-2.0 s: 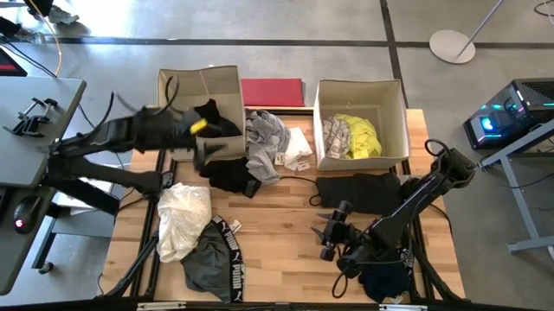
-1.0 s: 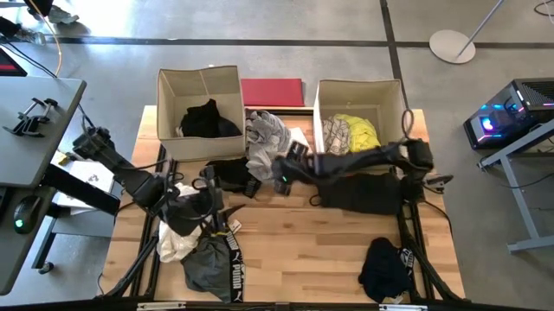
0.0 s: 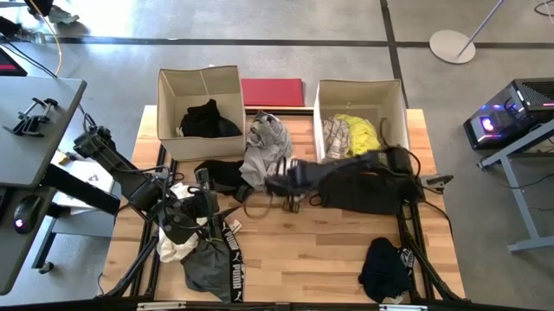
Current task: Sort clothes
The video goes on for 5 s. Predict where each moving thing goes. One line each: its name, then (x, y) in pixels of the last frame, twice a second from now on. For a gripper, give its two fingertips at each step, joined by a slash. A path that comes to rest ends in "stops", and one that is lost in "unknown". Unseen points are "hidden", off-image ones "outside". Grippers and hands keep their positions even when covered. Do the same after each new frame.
small white garment: (298, 172) (295, 160) (303, 152) (279, 141) (256, 130) (232, 119) (227, 121) stops
robot's left gripper: (236, 188)/(240, 205) (236, 188)/(240, 205) (248, 185)/(251, 201) (277, 173)/(279, 185) (270, 181)/(270, 182) (221, 116)/(222, 116) (203, 115)/(203, 115) (209, 131)/(210, 132) (202, 111)/(211, 117) (195, 108)/(203, 116) (224, 148)/(227, 159)
robot's right gripper: (290, 186)/(291, 186) (306, 166)/(307, 166) (313, 158)/(313, 158) (282, 188)/(282, 188) (284, 195)/(285, 192) (312, 199)/(316, 190) (318, 213)/(323, 204) (319, 219)/(323, 210) stops

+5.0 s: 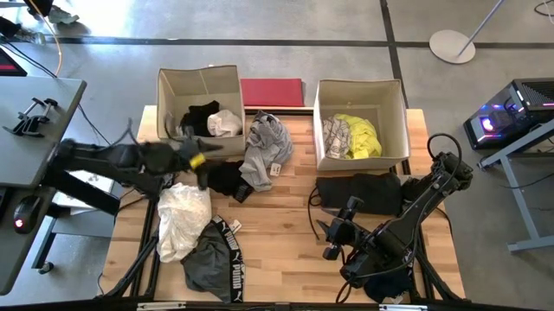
large cream garment: (183, 219) (183, 219) (183, 219) (183, 219) (184, 219) (196, 211) (217, 147) (210, 90) (217, 104) (213, 107) (210, 111)
small light gray garment: (257, 171) (257, 171) (257, 171) (257, 171) (257, 171) (257, 171) (265, 170) (270, 169) stops
black underwear: (225, 178) (225, 178) (225, 178) (225, 178) (225, 178) (226, 178) (235, 177) (241, 176) stops
gray Puma boxer briefs: (215, 261) (215, 261) (215, 261) (215, 261) (215, 261) (220, 261) (230, 261) stops
robot's left gripper: (224, 148)/(227, 159) (213, 184)/(216, 191) (212, 192)/(216, 202) (192, 204)/(198, 221) (189, 202)/(195, 216) (198, 206)/(198, 207) (210, 134)/(211, 135) (163, 52)/(165, 53) (193, 75)/(194, 76) (192, 105)/(197, 111) (198, 85)/(210, 94)

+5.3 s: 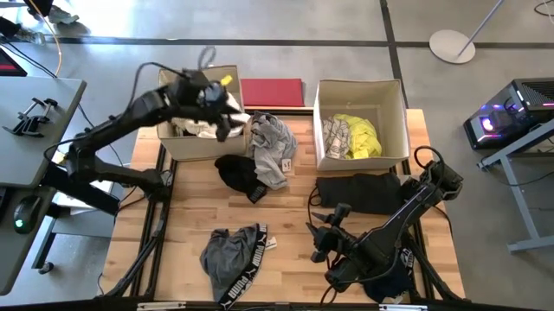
charcoal drawstring shorts: (359, 194) (359, 194) (359, 194) (359, 194) (360, 192) (351, 196) (339, 193) (350, 166) (361, 140) (365, 126) (361, 132)
robot's left gripper: (241, 113)/(245, 123) (210, 106)/(219, 112) (196, 108)/(206, 114) (204, 127)/(212, 134) (230, 164)/(234, 172) (236, 174)/(240, 184) (238, 179)/(241, 189) (239, 179)/(242, 189) (239, 182)/(241, 193) stops
robot's right gripper: (307, 221)/(311, 212) (306, 221)/(311, 213) (305, 222)/(309, 214) (324, 218)/(330, 211) (345, 197)/(351, 186) (348, 199)/(351, 188) (302, 214)/(303, 212) (321, 142)/(323, 140) (379, 83)/(381, 82) (354, 134)/(357, 132) (361, 130)/(375, 122)

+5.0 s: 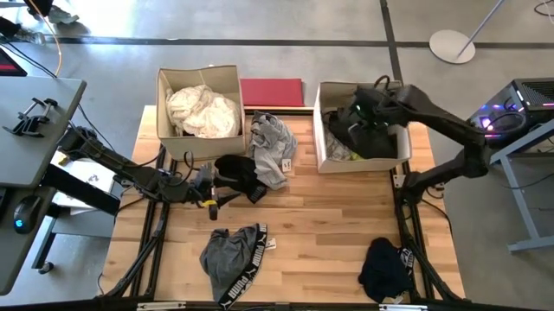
charcoal drawstring shorts: (361, 132) (361, 132) (361, 132) (361, 132) (361, 132) (361, 134) (360, 142) (359, 150) (358, 150) (356, 146) (353, 135)
navy boxer briefs: (385, 270) (385, 270) (386, 270) (356, 244) (306, 200) (342, 116) (344, 132) (350, 135) (354, 128) (355, 124) (354, 115)
beige fabric bin: (362, 127) (362, 127) (362, 127) (362, 127) (362, 127) (362, 127) (362, 137) (363, 143) (363, 143) (360, 139) (354, 129)
robot's right gripper: (361, 130)/(375, 122) (348, 227)/(353, 211) (383, 276)/(390, 262) (371, 277)/(372, 273) (323, 196)/(323, 196) (376, 102)/(377, 102) (351, 137)/(354, 135) (357, 135)/(367, 129) (342, 172)/(346, 160) (353, 183)/(355, 173) (352, 153)/(352, 152)

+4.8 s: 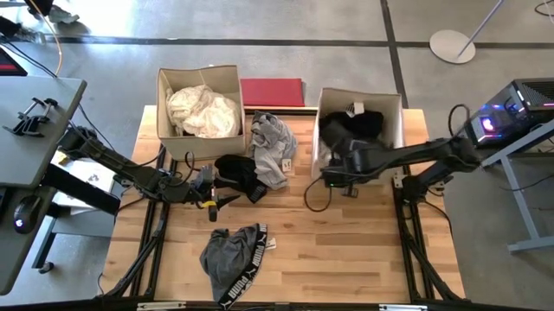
charcoal drawstring shorts: (354, 143) (351, 122) (354, 126) (356, 129) stops
navy boxer briefs: (355, 122) (353, 104) stops
small light gray garment: (270, 169) (270, 169) (270, 169) (270, 169) (270, 169) (270, 169) (270, 169) (271, 173) (274, 181) (274, 175) (222, 96)
heather gray garment: (274, 138) (274, 138) (274, 138) (274, 138) (274, 138) (274, 138) (274, 138) (277, 142) (285, 152) (285, 155) (283, 157)
beige fabric bin: (357, 136) (350, 117) (357, 120) stops
robot's left gripper: (239, 185)/(240, 196) (238, 185)/(240, 196) (238, 185)/(240, 196) (237, 186)/(239, 197) (242, 204)/(244, 214) (250, 191)/(253, 201) (274, 164)/(281, 175) (275, 164)/(281, 173) (280, 182)/(280, 182) (279, 164)/(279, 164) (216, 82)/(216, 82)
robot's right gripper: (351, 167)/(351, 166) (343, 140)/(343, 140) (354, 153)/(354, 153) (352, 161)/(354, 154) (327, 175)/(333, 163) (309, 225)/(312, 212) (309, 220)/(314, 207) (308, 224)/(313, 211) (309, 228)/(314, 215) (318, 242)/(322, 228) (320, 240)/(324, 227)

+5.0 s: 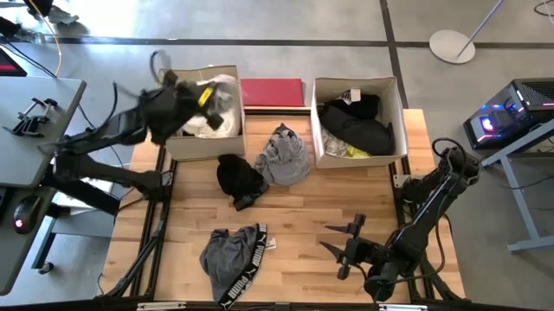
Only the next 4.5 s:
small light gray garment: (222, 96) (201, 113) (201, 115) stops
heather gray garment: (283, 157) (283, 157) (283, 157) (283, 158) (284, 159) (279, 150) (271, 134) (222, 91) (208, 112) (209, 110)
robot's left gripper: (216, 82)/(216, 82) (207, 99)/(213, 102) (249, 103)/(253, 112) (293, 139)/(296, 150) (290, 150)/(295, 162) (299, 179)/(299, 180) (284, 146)/(284, 147) (203, 57)/(204, 58) (229, 130)/(230, 130) (240, 122)/(241, 124)

